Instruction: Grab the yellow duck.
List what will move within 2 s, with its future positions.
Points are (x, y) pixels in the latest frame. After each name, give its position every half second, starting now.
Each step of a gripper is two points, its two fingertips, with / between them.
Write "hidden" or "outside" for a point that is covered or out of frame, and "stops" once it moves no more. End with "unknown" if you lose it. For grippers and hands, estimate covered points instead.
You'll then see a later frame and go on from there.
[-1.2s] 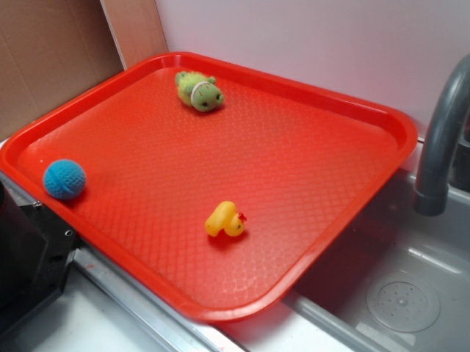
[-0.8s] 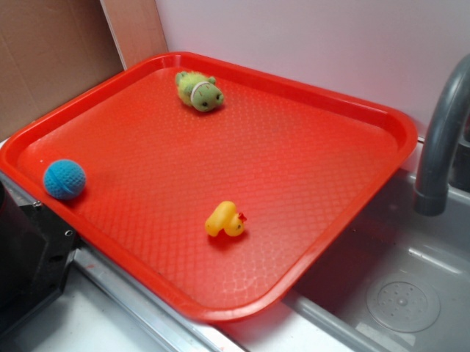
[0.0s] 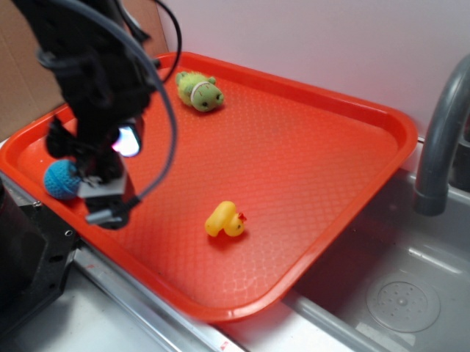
yellow rubber duck: (225, 220) (225, 220) (225, 220) (154, 141) (84, 62)
black robot gripper: (112, 226)/(129, 154) (174, 246)/(188, 185) (224, 260)/(232, 212) (159, 171)/(165, 136) (95, 82)/(97, 60)

